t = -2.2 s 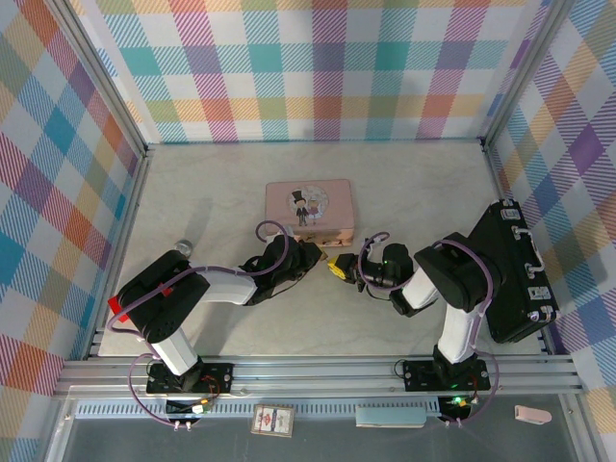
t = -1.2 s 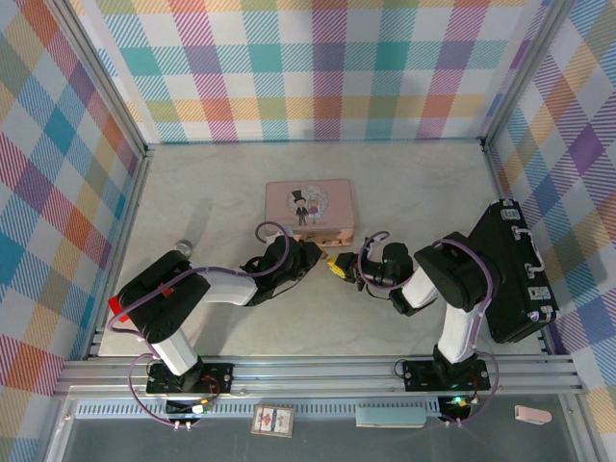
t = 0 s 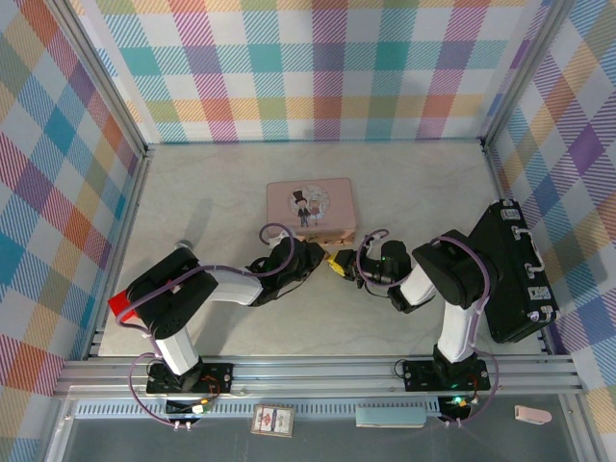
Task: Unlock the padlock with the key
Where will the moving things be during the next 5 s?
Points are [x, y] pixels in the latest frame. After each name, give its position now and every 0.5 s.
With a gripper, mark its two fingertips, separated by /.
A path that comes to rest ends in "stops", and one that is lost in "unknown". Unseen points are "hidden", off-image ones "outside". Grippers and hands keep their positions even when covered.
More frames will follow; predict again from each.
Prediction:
brass padlock: [322, 250] [323, 255] [326, 262] stops
small key: [332, 261] [333, 266] [334, 274] [333, 275] [331, 277] [331, 277] [331, 278] stops
robot's left gripper: [323, 252]/[324, 250] [323, 257]/[325, 256] [326, 263]/[327, 262] [325, 263]/[326, 262] [323, 265]/[325, 263] stops
robot's right gripper: [329, 258]/[329, 259] [331, 260]/[334, 266] [339, 254]/[344, 258] [344, 274]/[353, 271] [331, 288]/[340, 280] [328, 283]/[334, 276] [329, 280]/[333, 275] [328, 277]/[329, 276] [327, 278]/[327, 278] [325, 281]/[325, 281] [324, 282]/[324, 282]

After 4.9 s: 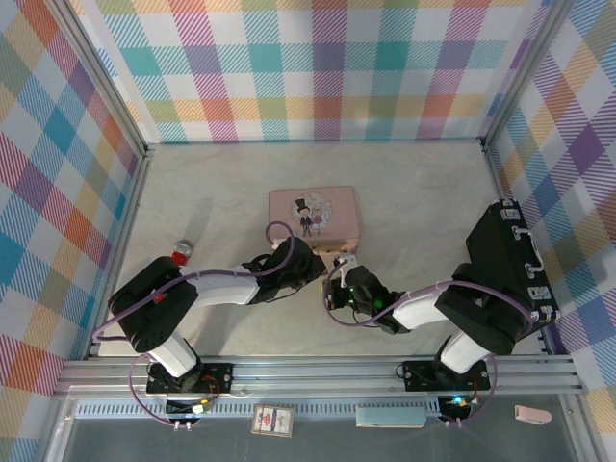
robot's left gripper: [321, 266]/[323, 265] [319, 267]/[322, 266] [314, 266]/[325, 259] [295, 259]/[311, 251] [266, 252]/[292, 243] [242, 248]/[271, 239] [243, 243]/[271, 236] [256, 238]/[282, 231] [261, 238]/[286, 231] stops
robot's right gripper: [325, 282]/[325, 282] [322, 284]/[323, 284] [321, 285]/[322, 284] [325, 285]/[325, 285] [326, 285]/[327, 285] [324, 279]/[339, 275] [325, 269]/[339, 269] [324, 274]/[336, 275] [319, 273]/[328, 273] [318, 273]/[326, 273] [316, 269]/[320, 269]

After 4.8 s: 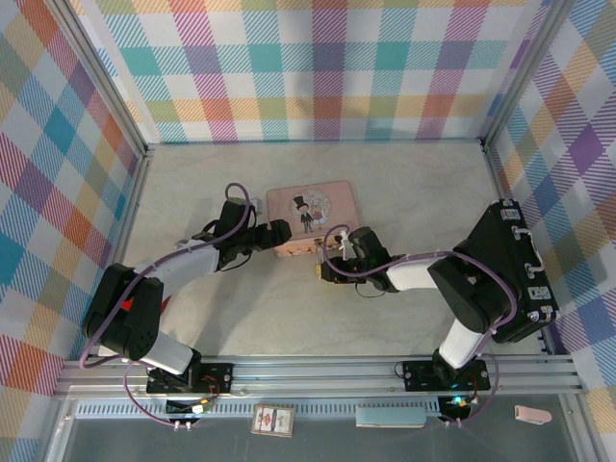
brass padlock: [320, 263] [316, 260] [316, 256] [323, 256] [329, 254] [327, 253] stops
small key: hidden [312, 274] [313, 270] [324, 271] [333, 271] [330, 267] [327, 265] [324, 265] stops
robot's left gripper: [263, 238]/[286, 231] [262, 239]/[286, 232] [262, 237]/[285, 230] [261, 239]/[284, 232] [260, 241]/[283, 234] [259, 242]/[283, 234] [258, 242]/[282, 234] [258, 242]/[282, 234] [258, 242]/[282, 234] [255, 225]/[280, 215] [255, 228]/[279, 216]
robot's right gripper: [320, 272]/[325, 272] [315, 268]/[321, 267] [316, 266]/[321, 266] [325, 257]/[327, 257] [329, 255]/[333, 255] [329, 249]/[338, 249] [324, 250]/[332, 249] [323, 255]/[333, 252] [323, 251]/[325, 250] [325, 249]/[327, 249] [328, 246]/[330, 247]

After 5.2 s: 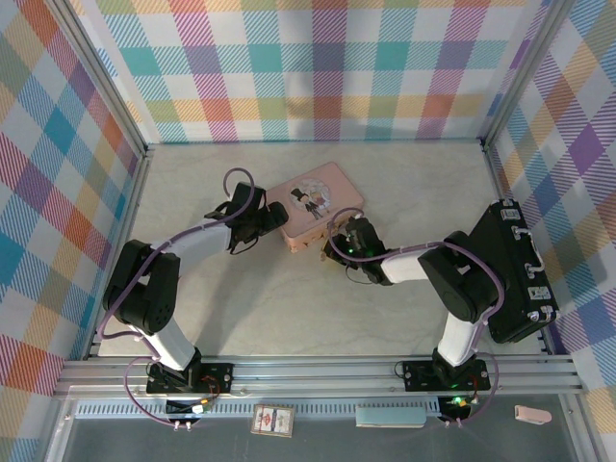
brass padlock: [326, 248] [328, 240] [335, 227] [347, 231] [359, 236] [371, 240] [367, 265] [350, 283] [350, 288] [358, 291] [361, 293]
small key: [322, 260] [321, 248] [326, 232] [340, 238] [354, 245] [368, 251] [365, 279] [350, 297] [350, 301] [361, 305] [365, 307]
robot's left gripper: [256, 228]/[279, 216] [259, 228]/[281, 215] [260, 229]/[281, 216] [260, 228]/[281, 215] [258, 231]/[283, 218] [242, 222]/[271, 214] [209, 256]/[241, 248] [202, 261]/[234, 253] [203, 264]/[235, 256] [203, 265]/[235, 255] [200, 262]/[231, 251]
robot's right gripper: [328, 245]/[330, 245] [328, 237]/[330, 238] [336, 224]/[337, 226] [344, 222]/[345, 223] [357, 215]/[359, 216] [369, 237]/[370, 237] [365, 267]/[366, 267] [349, 286]/[350, 286] [349, 290]/[351, 290] [358, 296]/[362, 296] [363, 290]/[380, 289]

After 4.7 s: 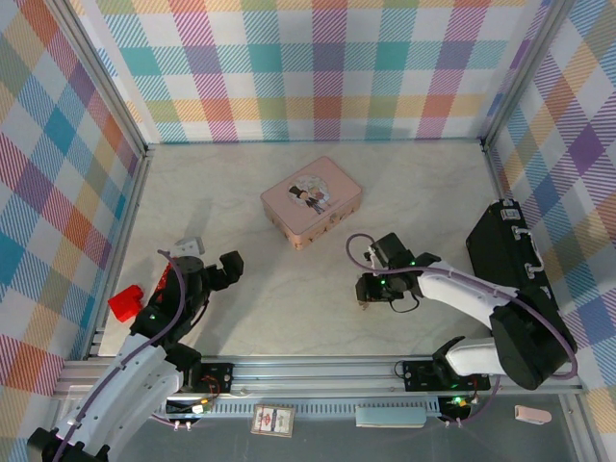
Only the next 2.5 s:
robot's left gripper: [202, 265]/[233, 254] [200, 255]/[231, 243] [174, 224]/[208, 206] [186, 226]/[221, 220] stops
robot's right gripper: [359, 295]/[368, 295] [365, 270]/[383, 268] [372, 222]/[403, 213] [395, 231]/[424, 225] [405, 222]/[436, 219] [406, 223]/[437, 222]

